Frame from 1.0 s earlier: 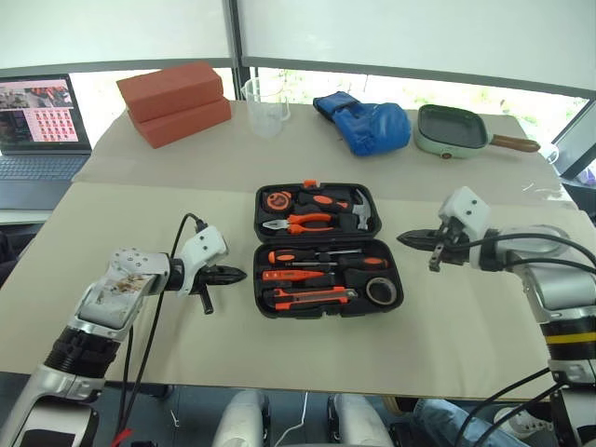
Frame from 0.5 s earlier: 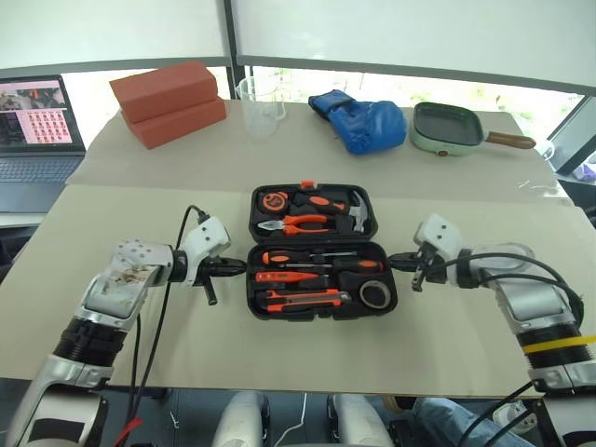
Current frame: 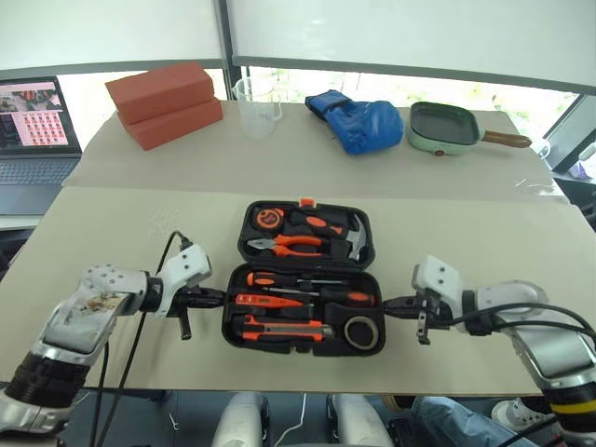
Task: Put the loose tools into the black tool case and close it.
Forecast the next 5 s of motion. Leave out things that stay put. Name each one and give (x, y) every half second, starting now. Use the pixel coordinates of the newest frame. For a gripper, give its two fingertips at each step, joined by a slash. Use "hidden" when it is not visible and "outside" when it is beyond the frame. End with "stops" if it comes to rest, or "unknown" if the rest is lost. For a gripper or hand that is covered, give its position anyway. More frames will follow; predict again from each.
black tool case: (304, 278) (302, 292) (302, 295) (302, 295) (308, 273) (316, 237) (307, 253) (298, 270) (298, 270) (312, 255) (317, 250)
left gripper: (227, 296)/(226, 301) (201, 281)/(210, 292) (241, 240)/(239, 247) (250, 234)/(247, 238) (249, 217)/(248, 220) (249, 188)/(250, 192) (212, 224)/(223, 236) (176, 261)/(196, 279) (240, 219)/(240, 222) (240, 235)/(240, 237) (255, 219)/(254, 222)
right gripper: (381, 305)/(381, 309) (400, 291)/(393, 305) (376, 247)/(377, 254) (367, 242)/(370, 246) (375, 226)/(376, 229) (387, 197)/(387, 200) (390, 251)/(385, 269) (393, 305)/(382, 337) (355, 333)/(355, 336) (354, 286)/(354, 289) (372, 295)/(372, 298)

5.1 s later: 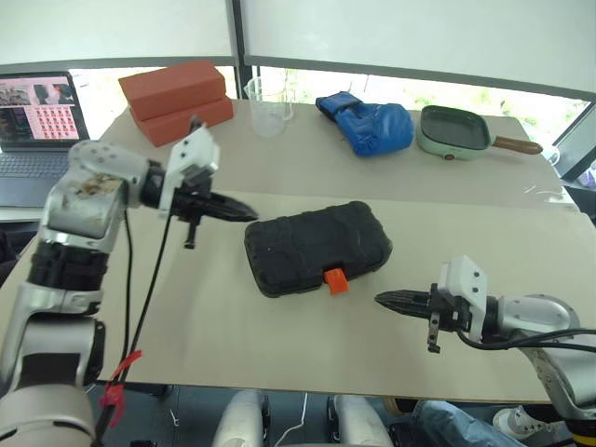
left gripper: (258, 216)/(257, 219) (300, 235)/(299, 238) (301, 238)/(300, 241) (305, 238)/(305, 241) (310, 240)/(309, 242) (314, 242)/(313, 245) (316, 243)/(315, 246) (317, 243)/(316, 246) (319, 243)/(318, 246) stops
right gripper: (375, 297)/(375, 300) (347, 284)/(347, 287) (331, 284)/(331, 287) (332, 284)/(332, 287) (333, 283)/(333, 286) (329, 277)/(329, 280) (333, 260)/(333, 263) (339, 287)/(340, 290) (332, 285)/(333, 287) (325, 283)/(326, 285) (329, 279)/(329, 282)

